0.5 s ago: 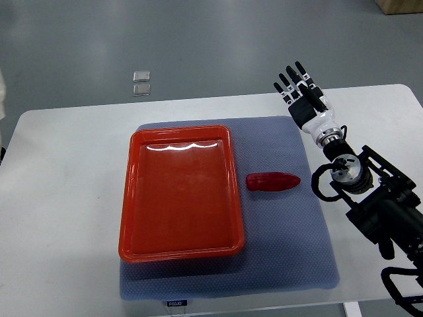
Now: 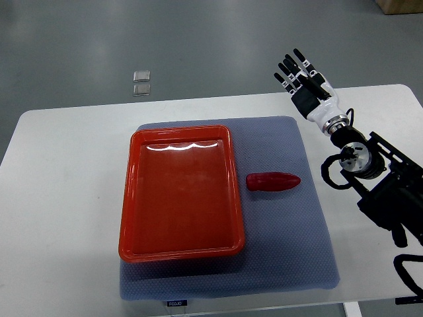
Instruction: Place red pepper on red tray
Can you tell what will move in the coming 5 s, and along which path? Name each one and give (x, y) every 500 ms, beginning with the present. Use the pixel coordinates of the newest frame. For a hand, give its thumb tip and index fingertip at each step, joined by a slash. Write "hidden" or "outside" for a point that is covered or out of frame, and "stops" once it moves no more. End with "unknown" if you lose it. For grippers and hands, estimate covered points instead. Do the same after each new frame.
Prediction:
red pepper: (272, 182) (272, 182) (272, 182) (272, 182) (272, 183) (274, 180) (272, 159) (238, 164) (204, 169) (191, 174) (190, 176)
black and white robot hand: (311, 81)/(295, 50) (299, 119)/(280, 86) (288, 156)/(265, 122) (277, 194)/(251, 158) (276, 196)/(252, 168) (278, 185)/(260, 173) (276, 164)/(259, 152) (241, 169)/(225, 157) (206, 173)/(191, 162) (194, 182)/(174, 160) (213, 148)/(196, 111)

